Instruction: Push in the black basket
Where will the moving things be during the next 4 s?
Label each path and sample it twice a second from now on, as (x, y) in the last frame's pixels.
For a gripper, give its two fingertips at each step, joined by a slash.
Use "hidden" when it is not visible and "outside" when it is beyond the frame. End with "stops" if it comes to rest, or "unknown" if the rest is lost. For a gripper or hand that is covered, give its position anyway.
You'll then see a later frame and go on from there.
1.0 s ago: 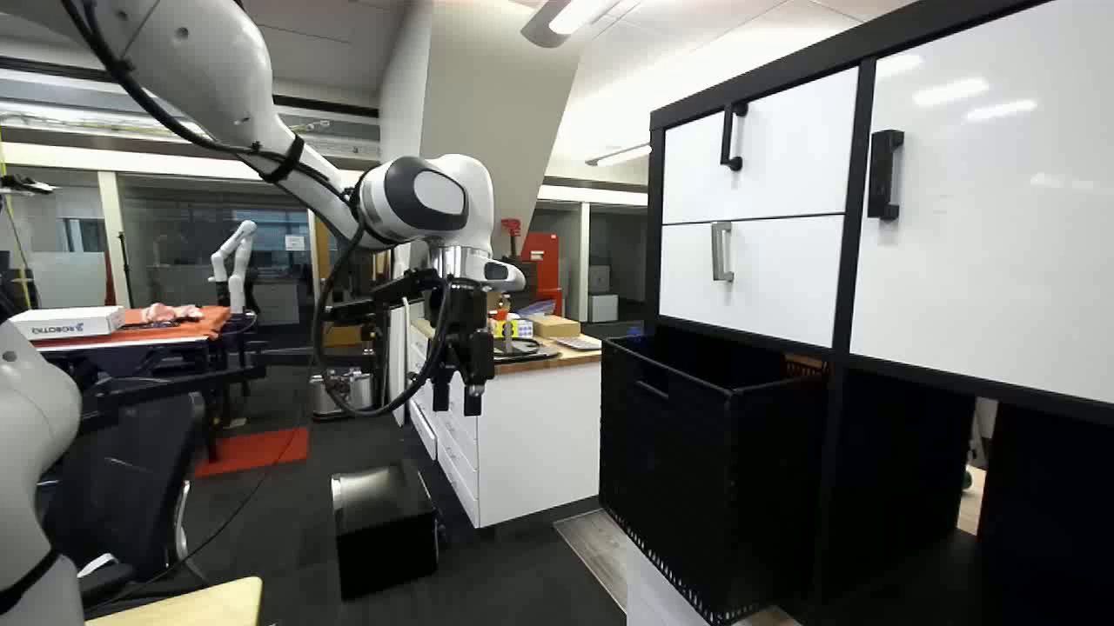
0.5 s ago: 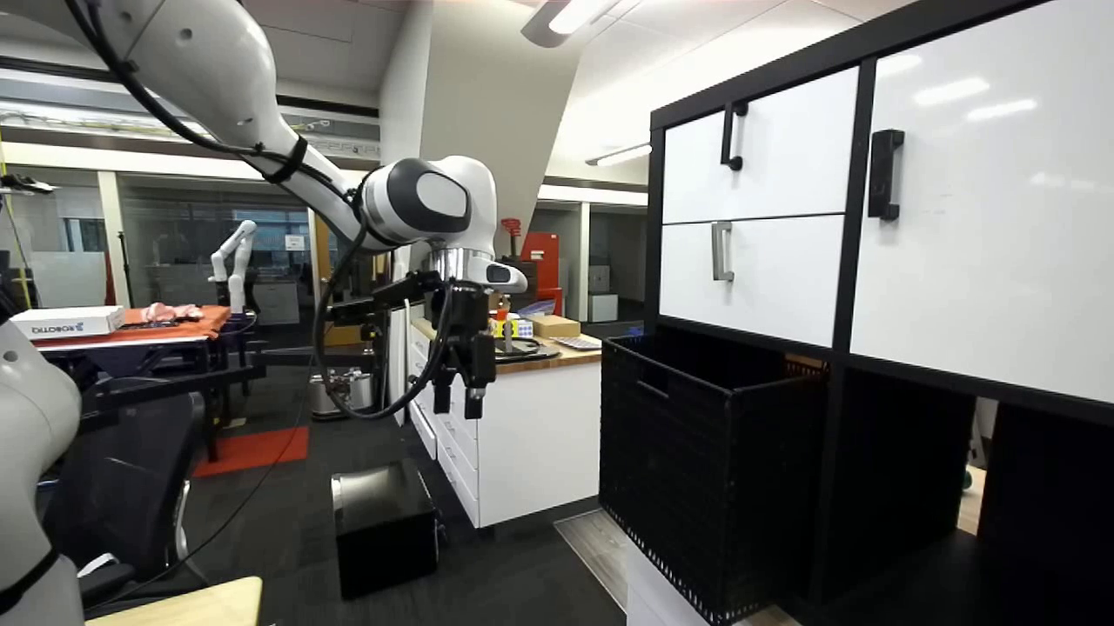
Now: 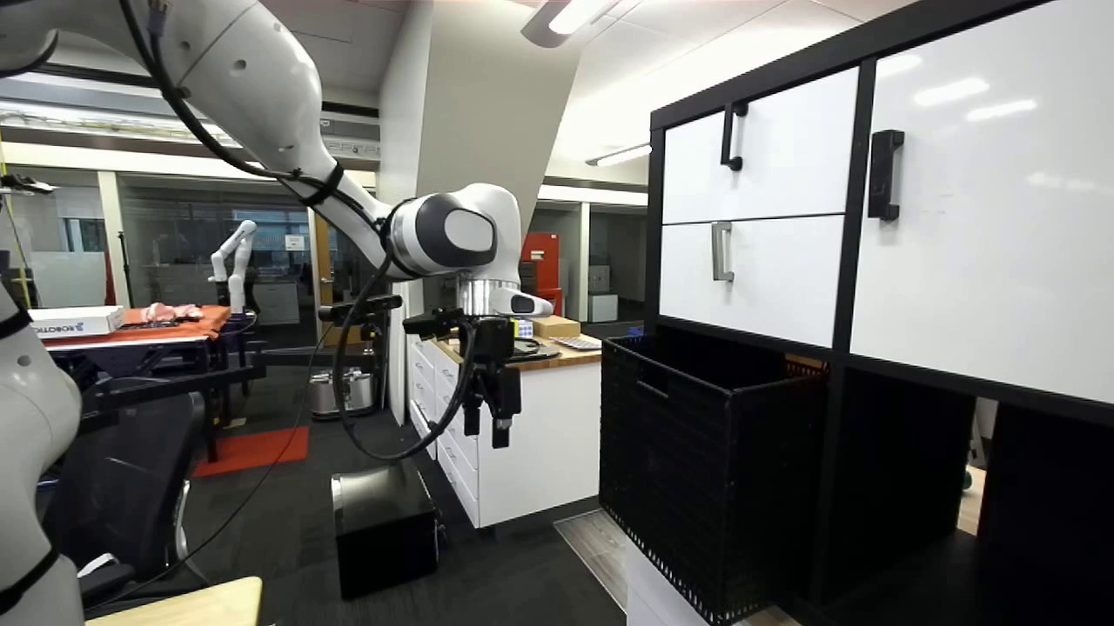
black basket: (714, 461) (714, 461) (714, 461) (727, 460) (741, 459) (756, 457) stops
robot gripper: (501, 445)/(472, 433) (571, 463)/(541, 448) (642, 481)/(610, 464) (675, 478)/(642, 462) (703, 472)/(667, 457) (730, 466)/(691, 452) (729, 462)/(691, 447) (695, 444)/(659, 432) (637, 431)/(606, 419)

